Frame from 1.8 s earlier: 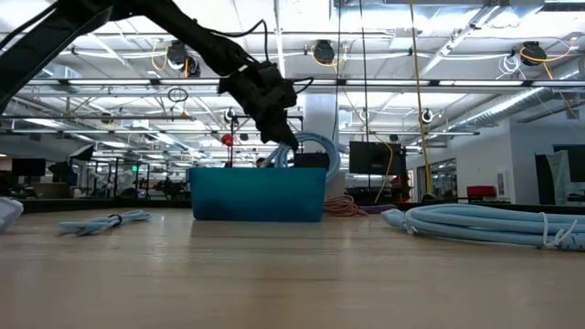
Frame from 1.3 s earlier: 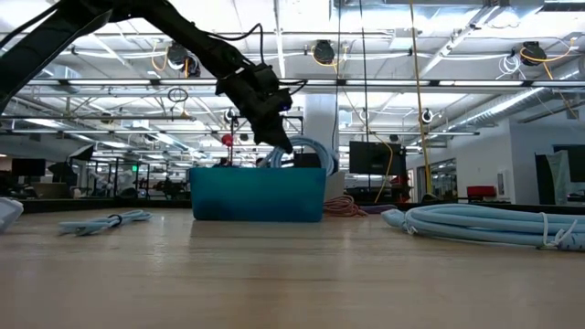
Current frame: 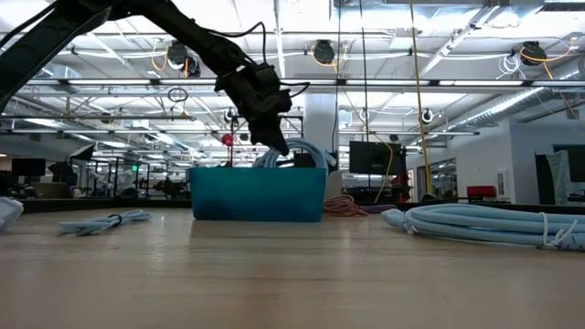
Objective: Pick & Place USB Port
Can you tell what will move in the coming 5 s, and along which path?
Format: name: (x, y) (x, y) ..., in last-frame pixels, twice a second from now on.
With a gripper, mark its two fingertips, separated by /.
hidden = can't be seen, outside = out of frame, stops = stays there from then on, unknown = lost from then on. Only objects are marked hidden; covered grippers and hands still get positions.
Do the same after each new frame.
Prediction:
light blue coiled cable: (295, 170) (293, 173) (290, 176) (289, 177) (288, 179) (285, 184) hidden hidden hidden hidden hidden
robot's left gripper: (286, 154)/(286, 153) (282, 159)/(286, 156) (281, 158)/(286, 158) (281, 159)/(282, 159) (281, 160)/(285, 159) (286, 155)/(292, 154) (290, 53)/(288, 39) outside (134, 102)/(136, 98) (159, 116)/(160, 101) (200, 100)/(204, 90)
robot's right gripper: outside outside outside outside outside outside outside (375, 5)/(387, 2) (374, 3)/(385, 1) (374, 22)/(379, 20) (345, 40)/(347, 40)

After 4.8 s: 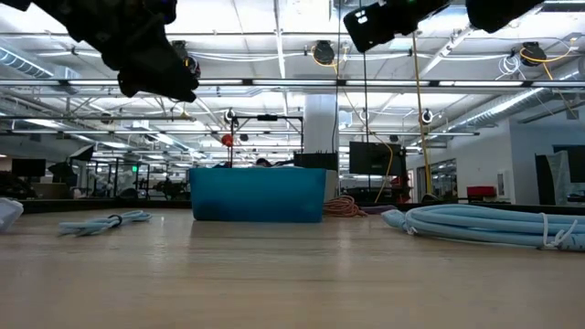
purple cable bundle: (377, 209) (377, 209) (377, 209) (377, 209) (377, 209) (377, 209) (376, 209) (374, 197) (366, 147) (324, 115) (282, 117)
robot's left gripper: (196, 98)/(199, 86) (202, 101)/(205, 93) (197, 125)/(201, 119) (196, 128)/(200, 122) (193, 132)/(196, 126) (189, 138)/(192, 133) (189, 138)/(192, 133) (187, 139)/(190, 134) (183, 140)/(185, 135) (185, 141)/(188, 137) (182, 144)/(184, 141)
robot's right gripper: (364, 36)/(368, 34) (361, 114)/(361, 114) (379, 167)/(378, 162) (369, 191)/(367, 184) (380, 189)/(376, 186) (362, 195)/(358, 193) (364, 216)/(360, 213) (383, 199)/(383, 199) (366, 146)/(365, 145) (326, 124)/(325, 123) (263, 89)/(263, 89)

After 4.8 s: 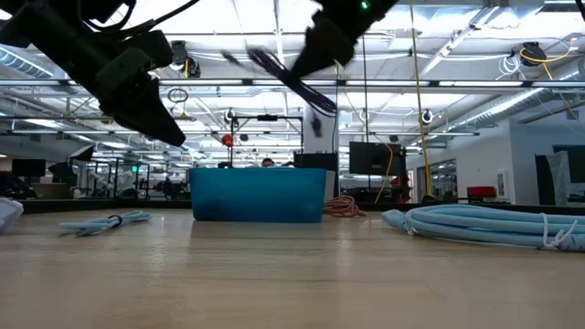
purple cable bundle: (291, 82) (270, 168) (272, 174) (272, 175) (267, 182) stops
teal plastic bin: (258, 195) (260, 195) (273, 195) (278, 195) stops
robot's left gripper: (183, 143)/(185, 140) (177, 147)/(179, 143) (175, 148)/(177, 145) (174, 149)/(176, 146) (174, 149)/(177, 146) (174, 149)/(176, 146) (176, 148)/(178, 145) (175, 149)/(176, 146) stops
robot's right gripper: (286, 79)/(286, 79) (266, 165)/(267, 165) (279, 180)/(279, 179) (279, 168)/(280, 163) (277, 162)/(279, 157) (247, 133)/(248, 132) (234, 123)/(234, 123) (218, 153)/(218, 153) (232, 183)/(232, 183) (241, 186)/(241, 186) (239, 171)/(239, 171)

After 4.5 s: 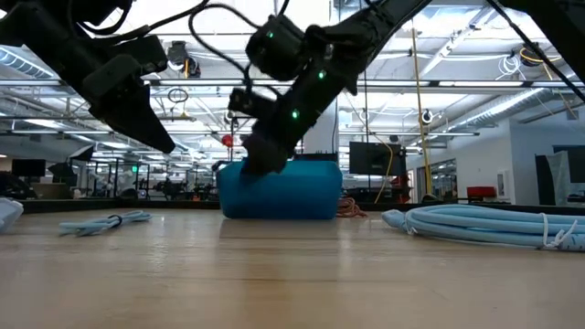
robot's left gripper: (173, 150)/(174, 148) (171, 150)/(172, 147) (171, 150)/(172, 147) (170, 151)/(172, 148) (171, 151)/(172, 148) (148, 170)/(151, 166) (99, 183)/(102, 166) (87, 215)/(103, 203) (114, 218)/(125, 212) (153, 172)/(116, 166) (133, 176)/(96, 181)
robot's right gripper: (241, 186)/(241, 186) (239, 171)/(239, 171) (263, 122)/(263, 122) (292, 161)/(292, 161) (297, 172)/(297, 172) (261, 86)/(261, 86) (316, 40)/(317, 40) (330, 84)/(331, 82) (338, 95)/(339, 92) stops

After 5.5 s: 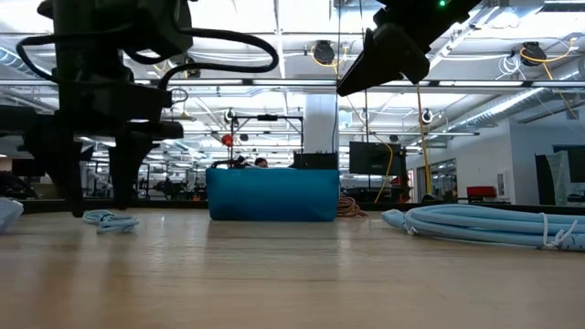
small light blue cable with black tie: (110, 221) (111, 221) (105, 220) (101, 218) (98, 215) (179, 122) (259, 113) (268, 142) (277, 167) (279, 176) (279, 176)
robot's left gripper: (116, 207)/(73, 214) (113, 215)/(88, 218) (96, 217)/(93, 217) (100, 216)/(100, 216) (95, 207)/(95, 207) (176, 118)/(176, 118) (256, 109)/(256, 109) (267, 162)/(267, 162) (274, 160)/(273, 161) (274, 133)/(272, 136) (271, 58)/(267, 26)
robot's right gripper: (339, 92)/(340, 89) (339, 92)/(340, 89) (339, 92)/(340, 89) (339, 93)/(341, 90) (339, 93)/(341, 89) (339, 92)/(340, 89) (364, 93)/(366, 89) (386, 76)/(387, 76) (387, 77)/(388, 76) (391, 85)/(392, 83) (396, 90)/(399, 85)

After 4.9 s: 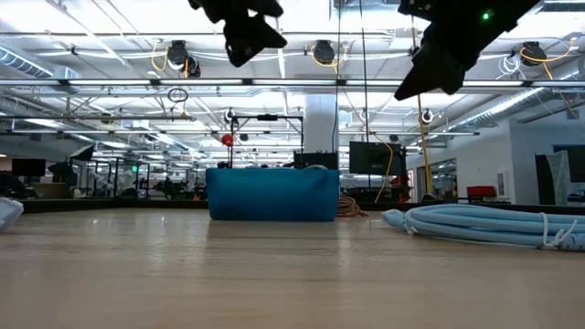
robot's left gripper: (282, 46)/(278, 17) (271, 96)/(261, 73) (265, 109)/(261, 104) (259, 126)/(258, 123) (256, 122)/(254, 119) (273, 104)/(272, 97) (279, 98)/(277, 90) (279, 99)/(277, 92) (287, 115)/(286, 106) (286, 129)/(285, 122) (280, 131)/(275, 122)
robot's right gripper: (395, 94)/(398, 90) (413, 74)/(408, 68) (426, 62)/(423, 48) outside outside outside (438, 93)/(438, 93) (477, 165)/(477, 165) (563, 184)/(561, 185) (518, 160)/(504, 158) (509, 207)/(500, 205)

